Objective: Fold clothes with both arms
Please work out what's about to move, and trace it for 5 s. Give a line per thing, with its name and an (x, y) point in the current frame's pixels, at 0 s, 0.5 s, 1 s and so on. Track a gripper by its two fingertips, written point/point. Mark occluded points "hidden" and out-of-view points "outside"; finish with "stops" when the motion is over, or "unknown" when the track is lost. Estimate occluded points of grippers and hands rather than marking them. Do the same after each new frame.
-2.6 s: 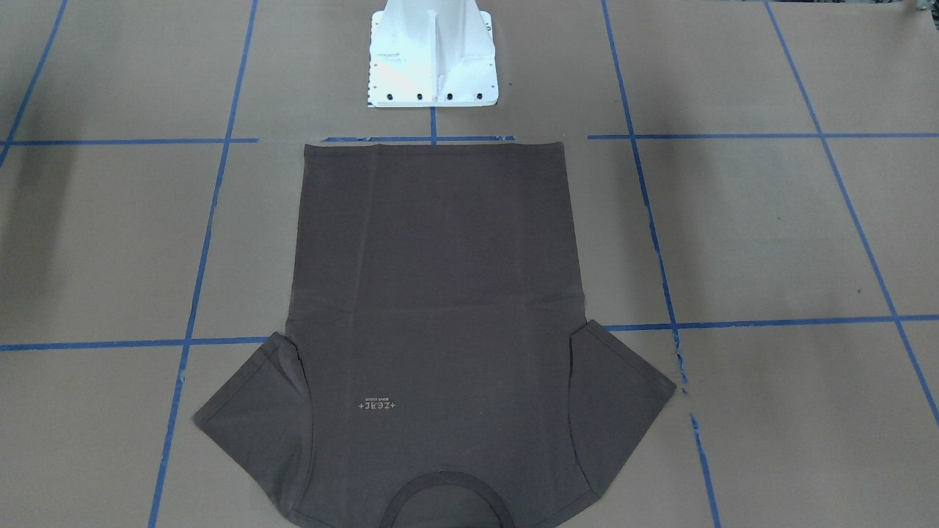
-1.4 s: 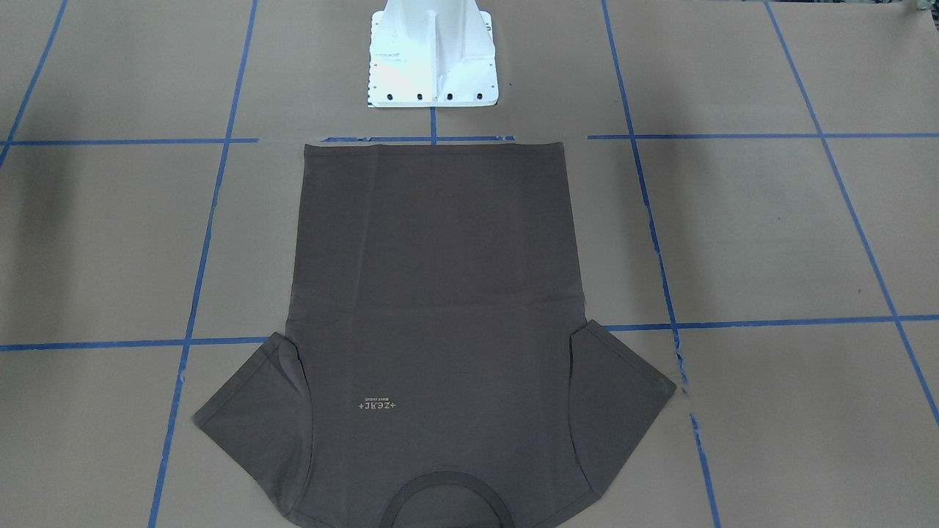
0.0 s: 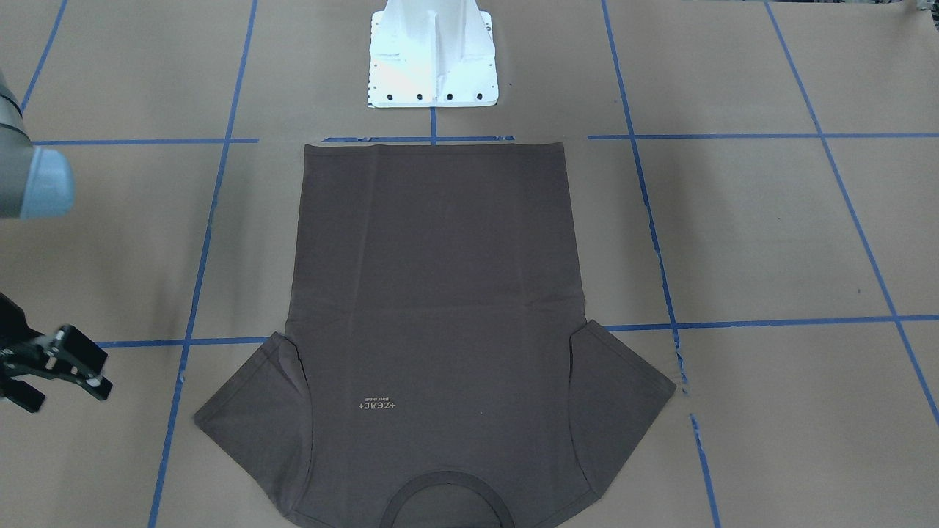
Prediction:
robot's right gripper: (107, 395)/(42, 407) (153, 421)/(101, 429) (182, 419)/(140, 424) (218, 417)/(181, 421) (221, 416)/(185, 419) (220, 417)/(185, 420) (220, 417)/(186, 420) (219, 418)/(185, 421) (212, 421)/(190, 422) (213, 425)/(212, 425) (256, 422)/(255, 422)

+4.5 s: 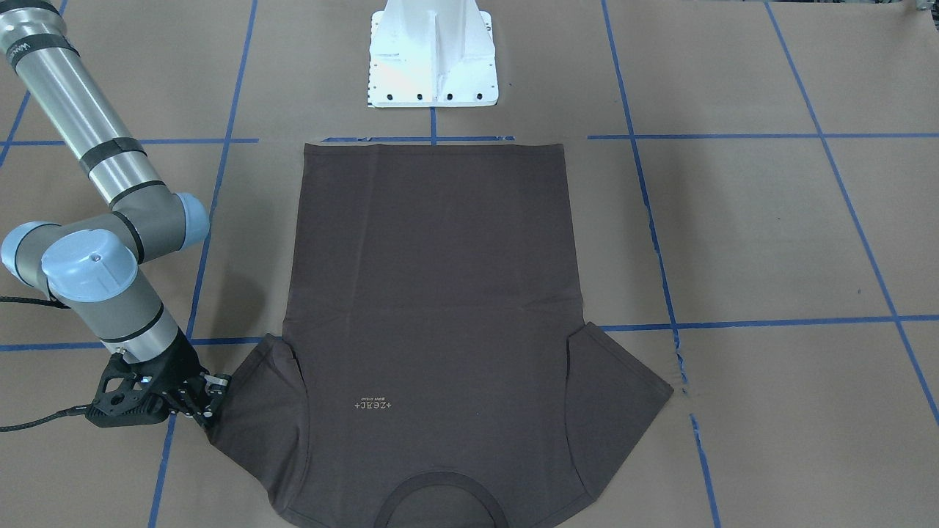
robot's left gripper: outside outside outside outside outside outside/(910, 272) (823, 367)/(765, 351) (729, 379)/(699, 378) (695, 387)/(667, 388) (683, 393)/(657, 394) (680, 392)/(655, 393)
robot's right gripper: (213, 425)/(212, 425) (256, 422)/(255, 422) (323, 410)/(322, 410) (340, 412)/(338, 411) (359, 415)/(340, 413) (315, 409)/(246, 415) (179, 396)/(104, 413) (152, 395)/(76, 412) stops

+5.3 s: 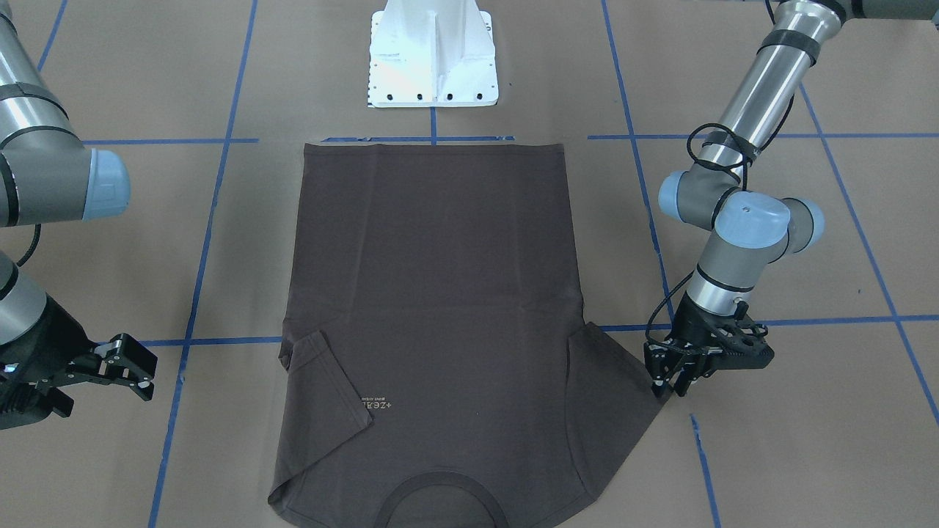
robot's left gripper: (677, 392)/(655, 393) (661, 393)/(661, 393) (633, 392)/(632, 392) (567, 375)/(566, 375) (542, 375)/(540, 375) (558, 370)/(523, 377) (567, 317)/(514, 316) (562, 224)/(515, 217) (565, 176)/(530, 174) (569, 161)/(541, 162) (568, 151)/(540, 152)
robot's right gripper: (148, 395)/(73, 411) (148, 395)/(73, 411) (148, 395)/(73, 411) (148, 395)/(72, 410) (150, 394)/(75, 410) (191, 378)/(121, 389) (311, 274)/(254, 280) (346, 174)/(297, 176) (352, 158)/(304, 159) stops

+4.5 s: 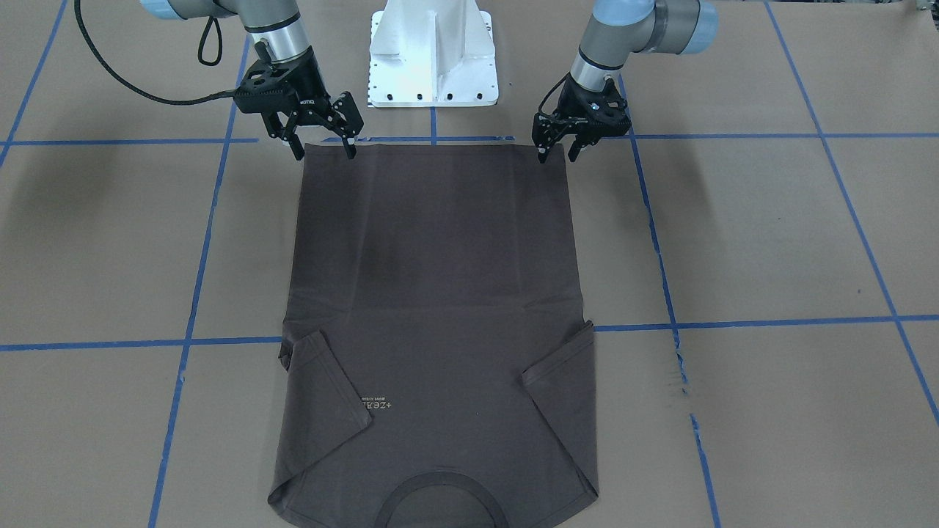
robot's left gripper: (569, 161)/(541, 162) (568, 151)/(540, 152) (566, 149)/(539, 150) (566, 149)/(540, 151) (560, 151)/(548, 152) (554, 151)/(553, 151) (547, 149)/(546, 149) (543, 148)/(542, 148) stops
robot's right gripper: (352, 158)/(304, 159) (351, 158)/(304, 160) (352, 158)/(304, 160) (353, 157)/(305, 159) (354, 157)/(306, 160) (353, 159)/(306, 160) (342, 166)/(303, 163) (340, 157)/(306, 153) (335, 160)/(303, 155) (330, 164)/(302, 160) (327, 166)/(301, 161)

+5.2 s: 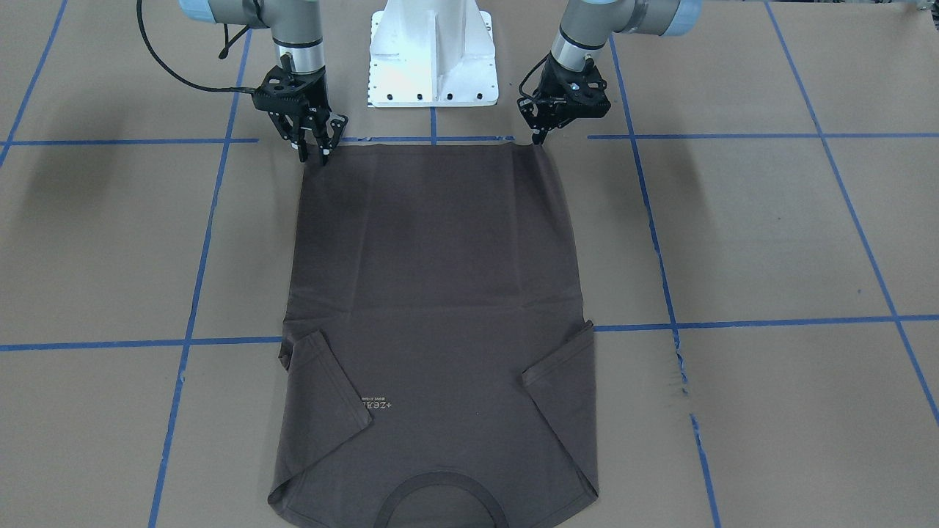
dark brown T-shirt: (436, 342) (436, 342) (436, 342) (436, 342) (435, 341) (434, 340) (433, 328) (434, 289) (435, 250) (436, 232) (438, 270)
robot's left gripper: (537, 143)/(536, 143) (536, 143)/(535, 143) (536, 142)/(535, 142) (536, 142)/(535, 142) (536, 142)/(535, 142) (536, 142)/(535, 142) (535, 142)/(535, 142) (534, 123)/(534, 123) (552, 43)/(551, 43) (551, 43)/(550, 42) (580, 142)/(579, 142)
robot's right gripper: (325, 165)/(304, 162) (317, 162)/(317, 162) (321, 160)/(314, 159) (330, 157)/(301, 152) (326, 156)/(299, 152) (324, 156)/(305, 152) (320, 151)/(319, 151) (324, 135)/(323, 135) (309, 53)/(308, 53) (312, 40)/(311, 40) (302, 109)/(301, 108)

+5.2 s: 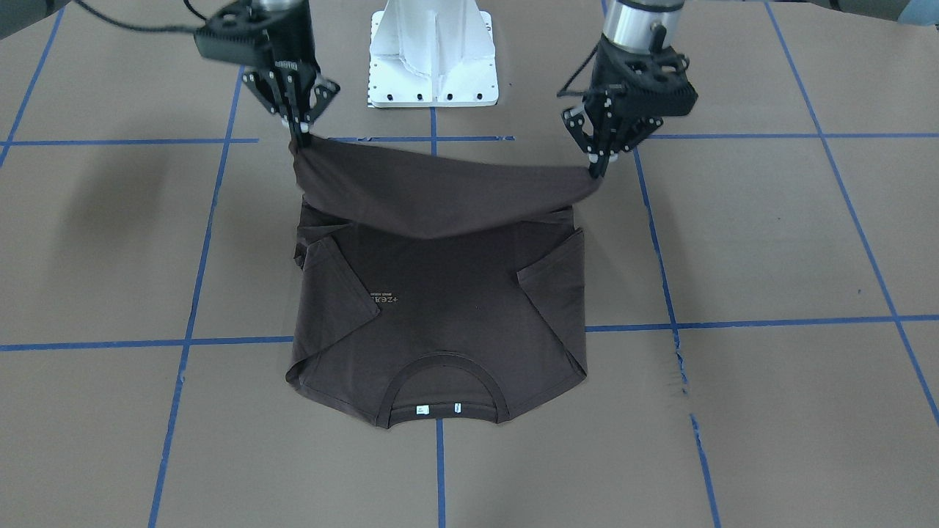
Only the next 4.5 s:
dark brown T-shirt: (439, 285) (441, 309) (443, 321) (444, 324) stops
robot's left gripper: (597, 180)/(596, 180) (610, 302)/(609, 302) (611, 358)/(610, 358) (612, 366)/(610, 366) (636, 349)/(587, 345) (628, 261)/(579, 254) (601, 241)/(585, 240) (597, 246)/(581, 246) (591, 251)/(575, 250) (587, 252)/(586, 252)
robot's right gripper: (304, 151)/(303, 151) (319, 278)/(318, 278) (312, 364)/(311, 363) (302, 383)/(299, 382) (319, 381)/(277, 375) (324, 350)/(265, 348) stops

